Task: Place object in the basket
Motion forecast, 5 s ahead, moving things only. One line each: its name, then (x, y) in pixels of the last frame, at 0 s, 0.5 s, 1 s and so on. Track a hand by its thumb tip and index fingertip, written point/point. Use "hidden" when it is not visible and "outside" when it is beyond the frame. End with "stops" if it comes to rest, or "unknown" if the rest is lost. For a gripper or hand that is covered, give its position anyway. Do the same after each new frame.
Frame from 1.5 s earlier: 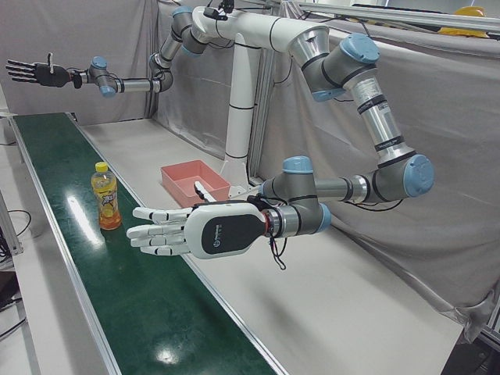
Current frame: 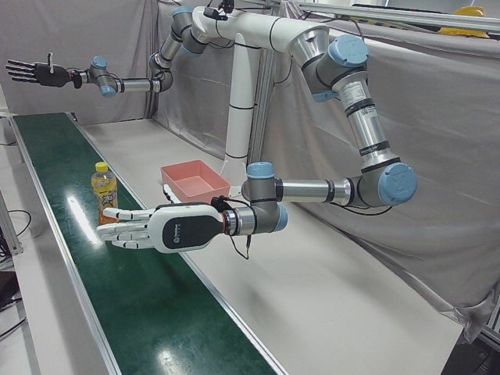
orange drink bottle with yellow cap: (106, 198) (106, 198) (106, 198) (106, 197) (105, 196) (106, 194) (111, 188) (128, 177) (145, 165) (164, 155) (184, 158)
right robot hand: (166, 186)/(104, 211) (149, 182)/(87, 205) (133, 178)/(71, 199) (124, 175)/(69, 193) (119, 173)/(74, 186) (114, 171)/(78, 180) (112, 165)/(80, 176) (128, 155)/(100, 166) (146, 146)/(123, 155) (164, 137)/(145, 146) (183, 140)/(164, 149)

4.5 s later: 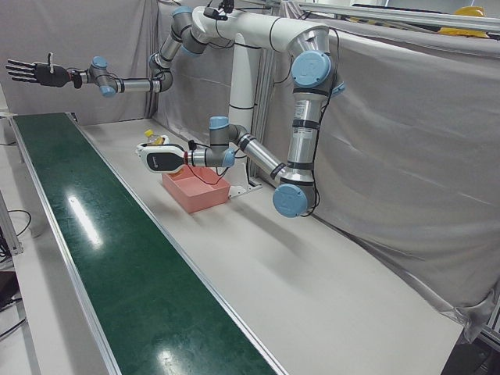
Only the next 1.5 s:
orange drink bottle with yellow cap: (162, 155) (182, 157) (194, 171) (201, 179)
right robot hand: (162, 137)/(143, 145) (182, 140)/(164, 149) (194, 138)/(167, 152) (200, 137)/(168, 154)

